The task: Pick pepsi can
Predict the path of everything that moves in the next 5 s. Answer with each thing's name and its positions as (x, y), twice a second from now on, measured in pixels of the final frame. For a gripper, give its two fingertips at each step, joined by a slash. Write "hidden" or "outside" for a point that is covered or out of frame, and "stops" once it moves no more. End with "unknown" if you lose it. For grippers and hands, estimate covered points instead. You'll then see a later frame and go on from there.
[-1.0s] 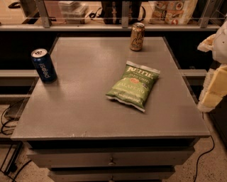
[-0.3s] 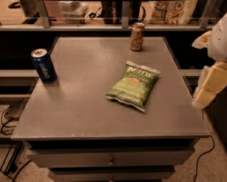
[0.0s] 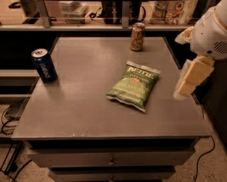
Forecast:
blue Pepsi can: (44, 66) (44, 66) (44, 66) (44, 66) (44, 66) (44, 66) (44, 66) (44, 66) (44, 66) (44, 66) (49, 60)
robot gripper: (178, 96)/(177, 40) (144, 91)/(143, 40) (110, 89)/(111, 43) (103, 89)/(106, 45) (95, 88)/(101, 46) (76, 82)/(84, 44) (63, 77)/(75, 43) (50, 76)/(61, 41) (38, 75)/(48, 40) (34, 71)/(40, 47) (38, 62)/(43, 44)

